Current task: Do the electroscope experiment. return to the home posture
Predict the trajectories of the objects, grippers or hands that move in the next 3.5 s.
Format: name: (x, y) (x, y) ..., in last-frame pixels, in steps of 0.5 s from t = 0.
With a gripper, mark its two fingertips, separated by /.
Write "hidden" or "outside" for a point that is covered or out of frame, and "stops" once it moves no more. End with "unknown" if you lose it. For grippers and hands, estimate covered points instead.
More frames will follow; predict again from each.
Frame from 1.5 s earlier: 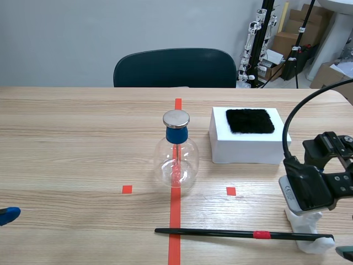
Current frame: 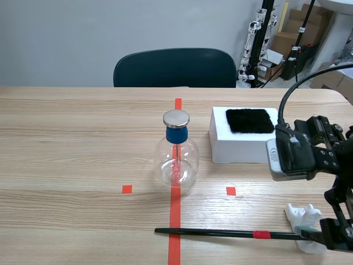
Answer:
left gripper: outside outside (28, 140)/(80, 225) (60, 131)/(116, 219) (63, 124)/(118, 210) stops
right gripper: (301, 226)/(296, 230) (299, 184)/(282, 221) (293, 149)/(267, 216) (271, 145)/(245, 223) (273, 139)/(247, 216) (281, 126)/(248, 192) (281, 139)/(249, 205) (281, 139)/(249, 205)

